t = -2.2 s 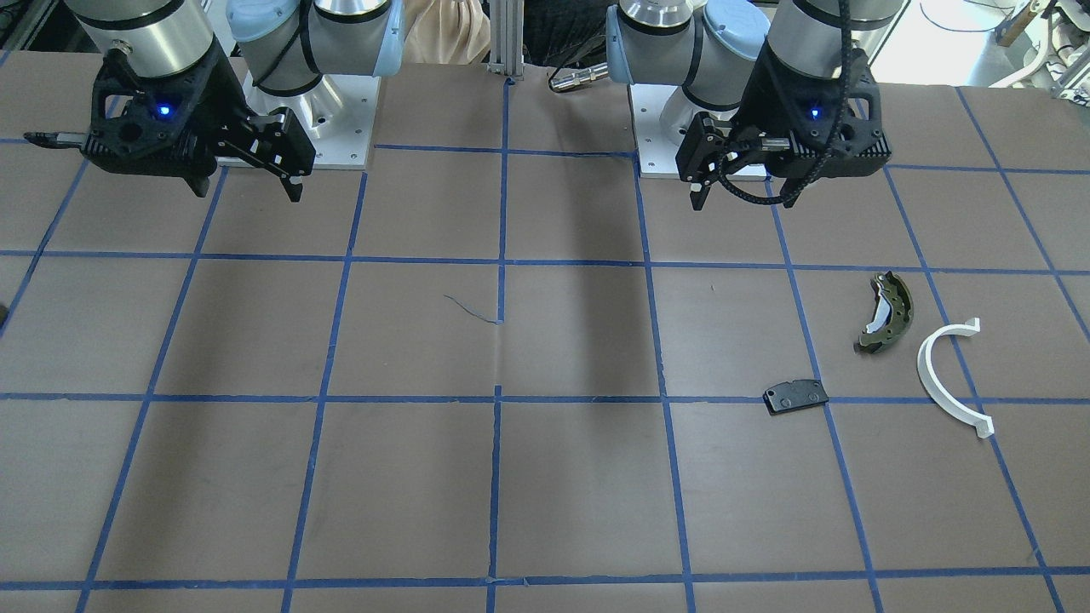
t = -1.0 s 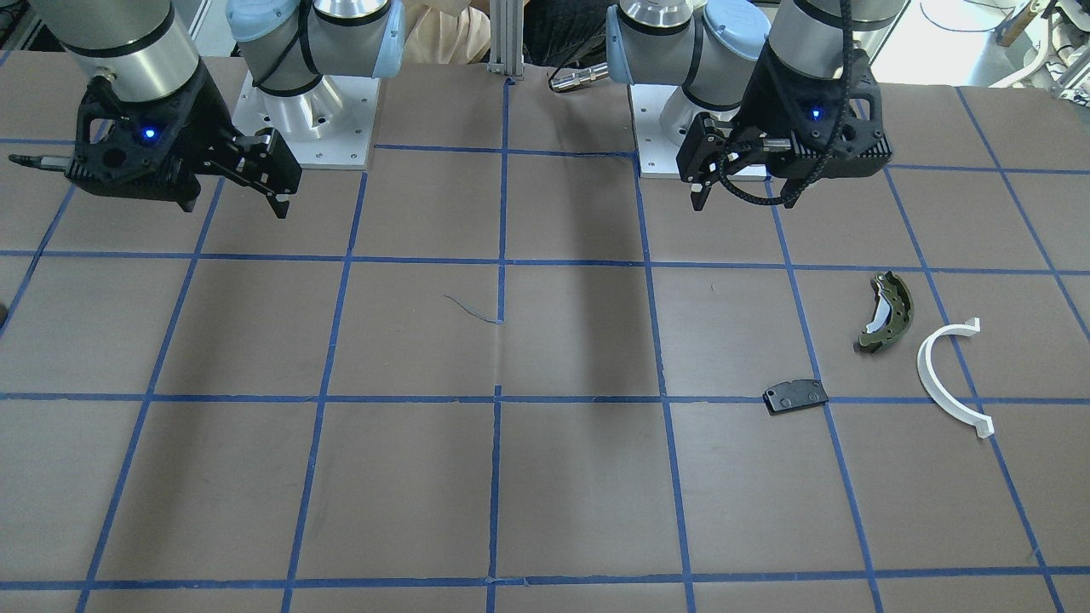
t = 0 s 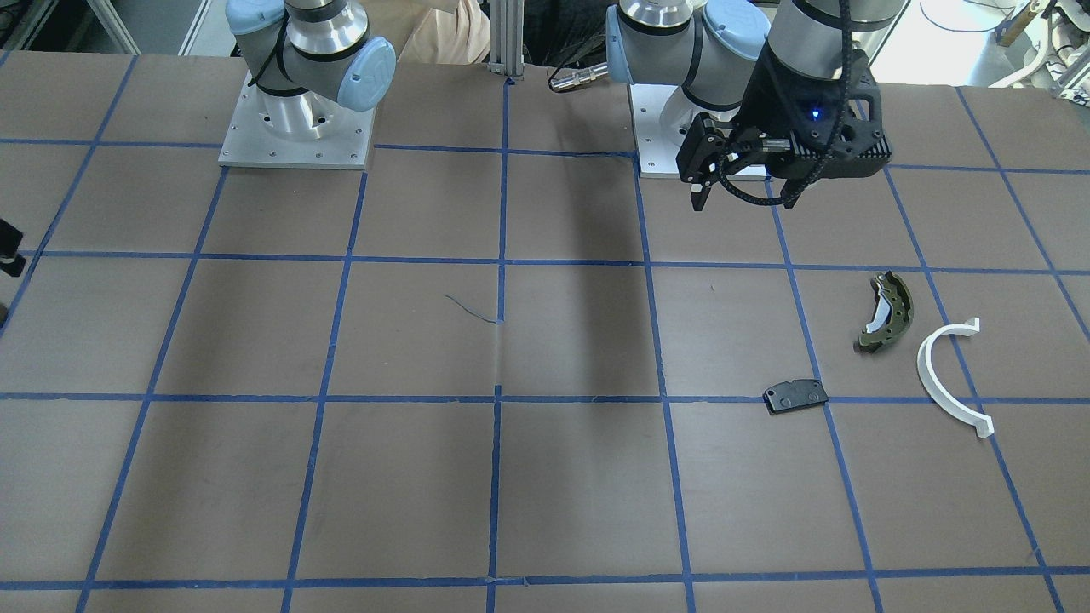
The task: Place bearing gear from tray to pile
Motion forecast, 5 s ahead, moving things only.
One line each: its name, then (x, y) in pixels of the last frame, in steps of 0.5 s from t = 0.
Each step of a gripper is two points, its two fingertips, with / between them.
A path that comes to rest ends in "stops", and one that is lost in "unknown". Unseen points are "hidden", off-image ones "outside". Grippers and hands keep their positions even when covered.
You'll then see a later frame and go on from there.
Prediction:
robot's right gripper: (21, 270)/outside outside outside outside outside outside outside outside outside outside outside

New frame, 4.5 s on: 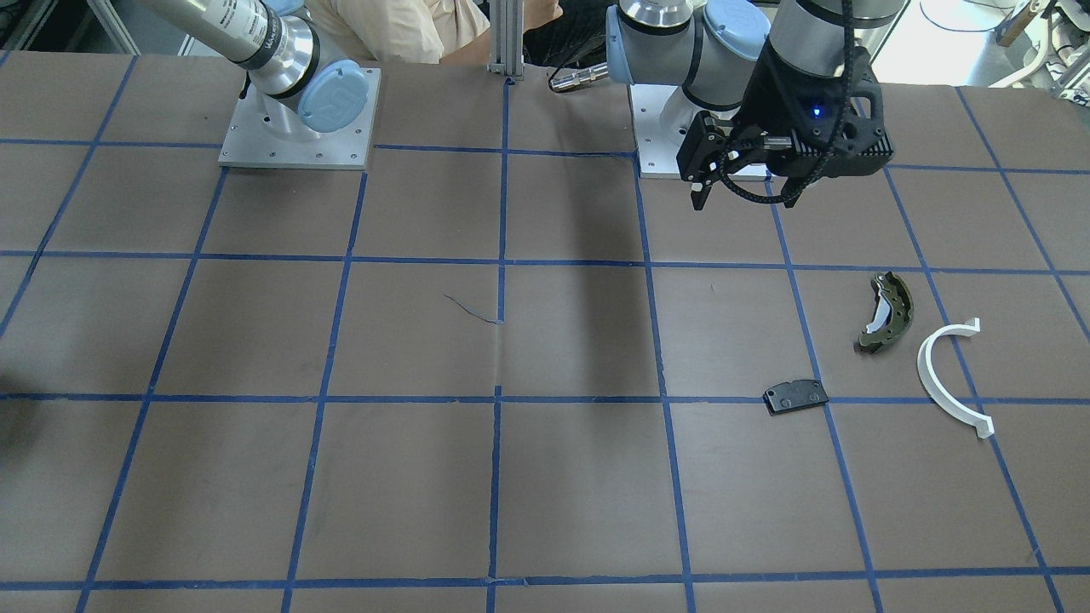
robot's left gripper: (782, 203)/(700, 205) (782, 203)/(700, 205) (782, 203)/(700, 205) (781, 203)/(699, 205) (781, 203)/(699, 205) (782, 202)/(699, 204) (775, 210)/(695, 212) (734, 249)/(662, 251) (651, 291)/(589, 294) (584, 314)/(525, 314) (560, 334)/(502, 332)
robot's right gripper: outside outside (128, 380)/(111, 377) (324, 374)/(308, 369) (462, 363)/(447, 357) (514, 352)/(499, 347) (526, 352)/(493, 341) (470, 377)/(411, 359) (300, 391)/(232, 381) (107, 381)/(30, 383) outside

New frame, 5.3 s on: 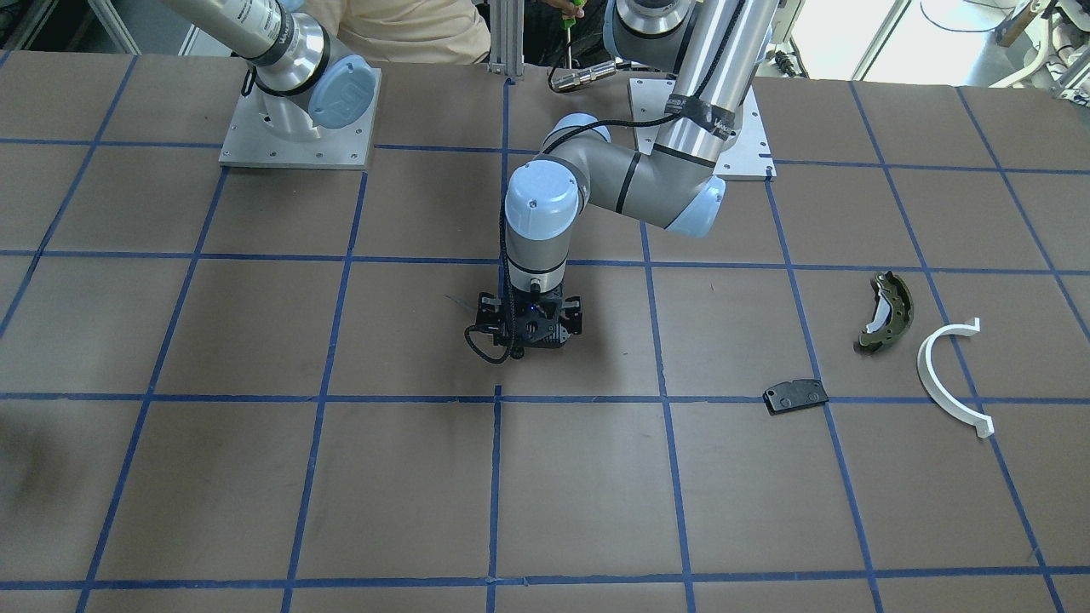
robot's left gripper: (554, 344)/(498, 341) (550, 353)/(493, 351) (542, 358)/(496, 355) (532, 361)/(504, 360) (530, 361)/(514, 360) (597, 370)/(581, 371) (704, 371)/(688, 371) (766, 355)/(751, 356) (809, 351)/(794, 352) (817, 351)/(795, 352) (817, 349)/(757, 353)
robot's right gripper: outside outside outside outside outside outside outside (9, 351)/outside (219, 331)/(202, 326) (396, 333)/(380, 327) (492, 328)/(477, 323)

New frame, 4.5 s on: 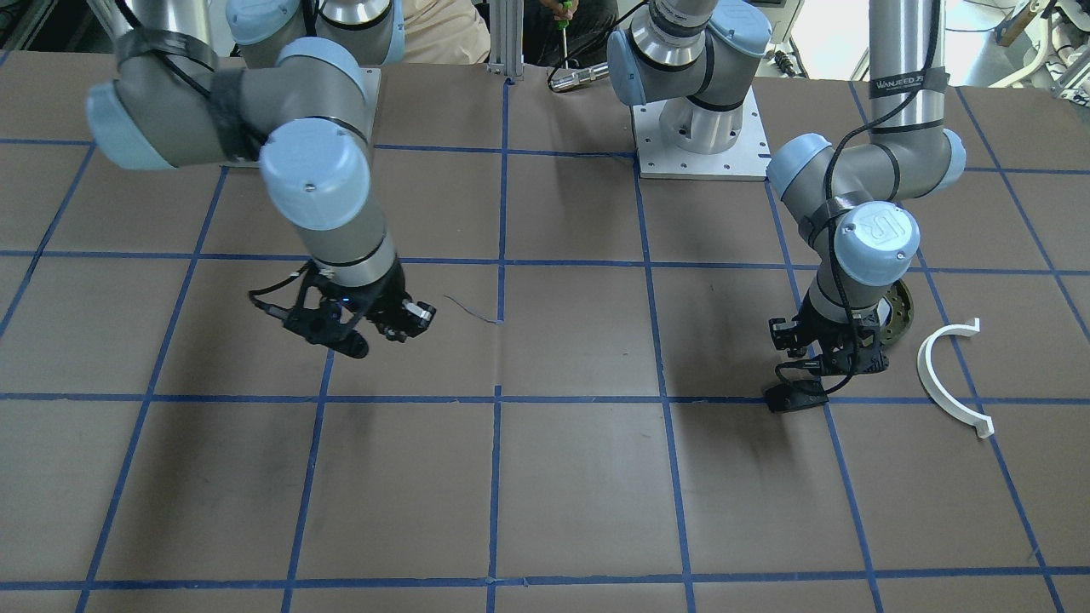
robot's left gripper: (819, 351)/(793, 352) (815, 349)/(755, 353) (772, 336)/(703, 340) (750, 296)/(672, 295) (762, 234)/(680, 231) (757, 230)/(675, 227) (719, 275)/(646, 275) (612, 319)/(550, 324) (574, 334)/(517, 338) (568, 327)/(512, 329) (565, 335)/(509, 338)
robot's right gripper: (402, 333)/(387, 327) (495, 327)/(481, 322) (536, 329)/(522, 324) (540, 337)/(500, 326) (487, 344)/(423, 337) (372, 327)/(301, 324) (311, 280)/(230, 279) (294, 254)/(209, 254) (286, 245)/(199, 243) (288, 238)/(201, 234) (287, 238)/(201, 233)

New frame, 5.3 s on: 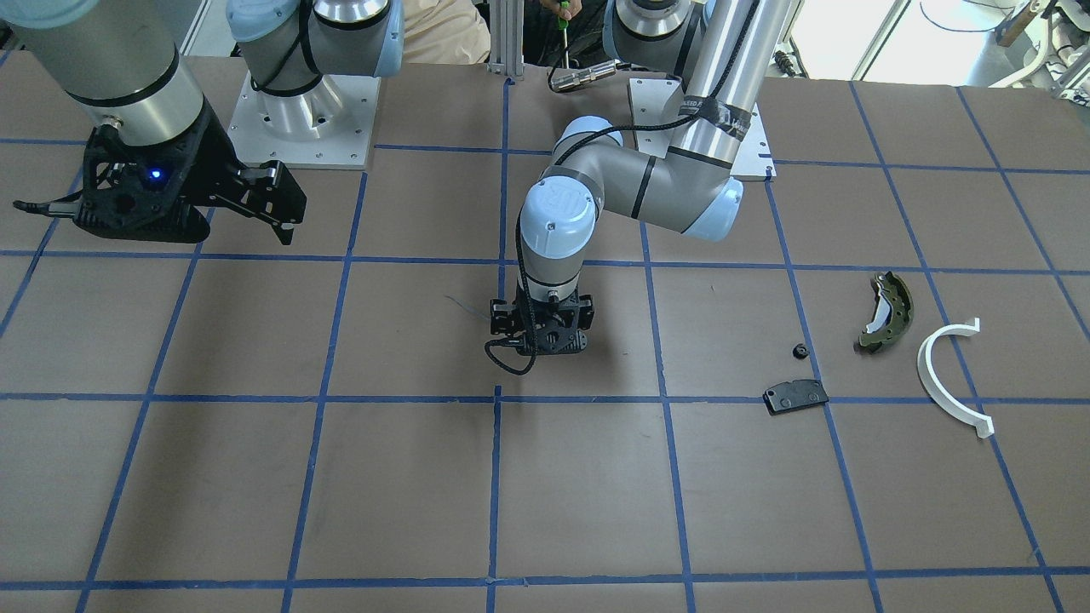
robot's left gripper: (564, 337)/(509, 339) (548, 341)/(524, 342) (545, 342)/(530, 343) (603, 350)/(588, 351) (710, 345)/(696, 345) (789, 343)/(774, 342) (832, 351)/(817, 349) (841, 351)/(813, 347) (865, 347)/(806, 339) (854, 329)/(789, 321) (795, 271)/(717, 264)

